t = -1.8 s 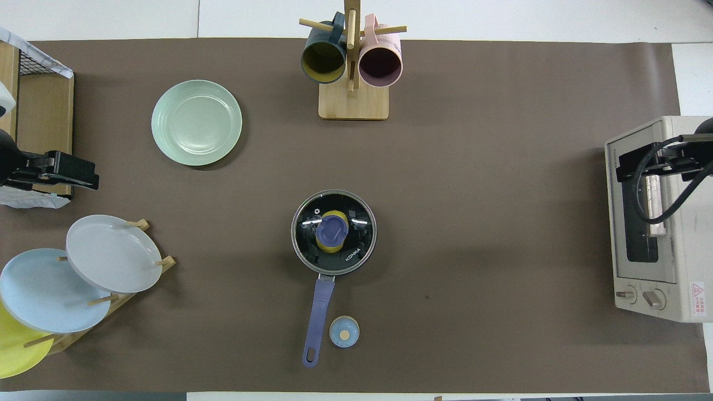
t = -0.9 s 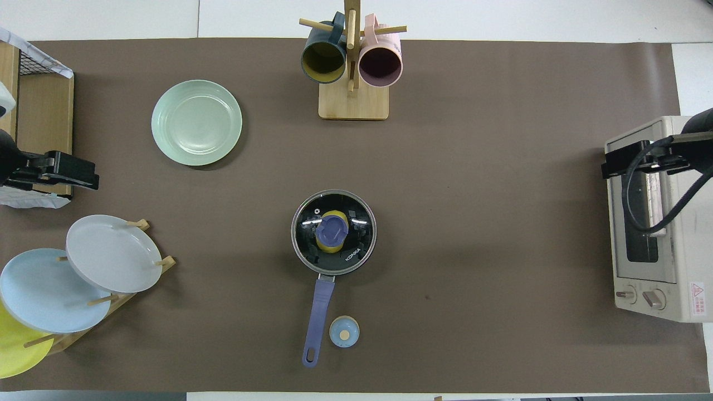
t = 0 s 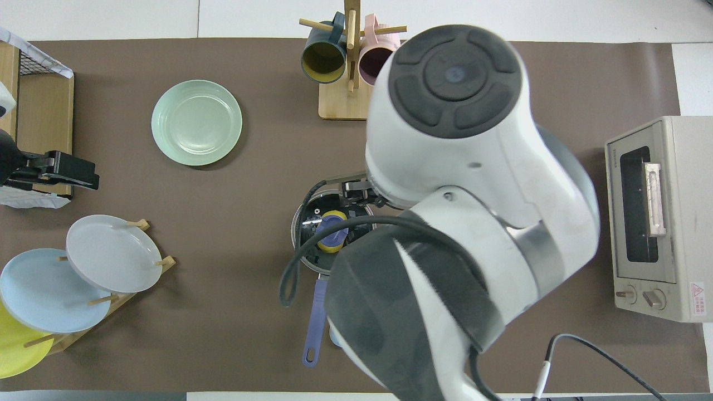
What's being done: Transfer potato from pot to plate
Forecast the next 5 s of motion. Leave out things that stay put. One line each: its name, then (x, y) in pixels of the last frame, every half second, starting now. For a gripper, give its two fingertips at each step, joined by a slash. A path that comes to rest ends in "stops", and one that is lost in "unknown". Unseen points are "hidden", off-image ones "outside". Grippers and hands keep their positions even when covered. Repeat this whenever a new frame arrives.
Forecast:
glass lid with blue knob: (333, 232) (333, 232) hidden (333, 232) (333, 232) (333, 231) (383, 201) (468, 183) (505, 188) (521, 201) (528, 206)
robot's left gripper: (91, 181)/(28, 182) (91, 181)/(28, 182) (91, 181)/(28, 182) (91, 181)/(28, 182) (91, 181)/(28, 182) (91, 181)/(28, 182) (91, 181)/(28, 182) (96, 183)/(33, 184) (233, 203)/(178, 209) (343, 217)/(299, 223) (345, 218)/(303, 222)
robot's right gripper: (428, 192)/(367, 200) (363, 208)/(311, 213) (359, 229)/(312, 237) (354, 222)/(310, 231) (348, 222)/(314, 229) (346, 221)/(316, 226) (422, 176)/(388, 183) (526, 165)/(496, 176) (544, 179)/(518, 190) (543, 191)/(518, 202) (562, 183)/(522, 199)

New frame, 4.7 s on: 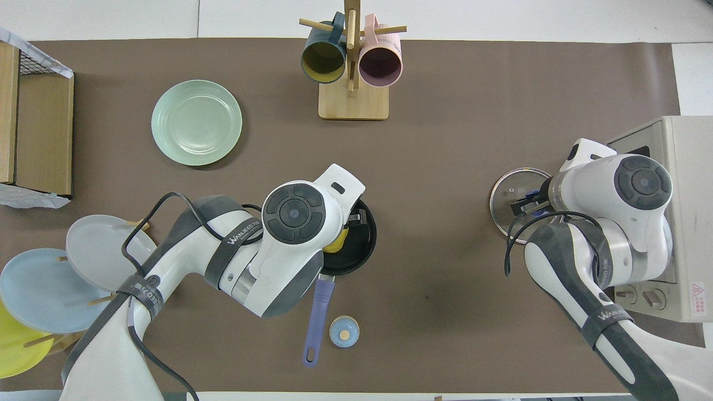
yellow potato: (331, 231) (331, 231) (331, 231) (331, 231) (331, 230) (322, 226) (275, 202) (194, 156) (184, 133) (192, 130) (197, 126)
robot's left gripper: (349, 218)/(306, 223) (344, 218)/(303, 222) (347, 221)/(307, 224) (347, 222)/(309, 224) (342, 222)/(315, 224) (338, 217)/(310, 220) (284, 178)/(251, 185) (180, 119)/(148, 125) (191, 111)/(165, 113) (204, 120)/(178, 120) (196, 108)/(155, 110)
robot's right gripper: (547, 193)/(519, 204) (582, 169)/(538, 186) (647, 166)/(589, 181) (663, 178)/(600, 186) (661, 179)/(599, 185) (665, 176)/(603, 182) stops

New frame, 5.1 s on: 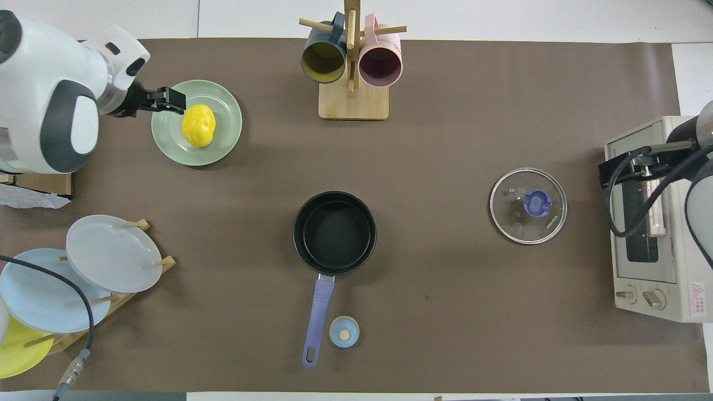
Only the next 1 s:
robot's left gripper: (177, 107)/(133, 110) (97, 145)/(38, 150) (97, 201)/(38, 205)

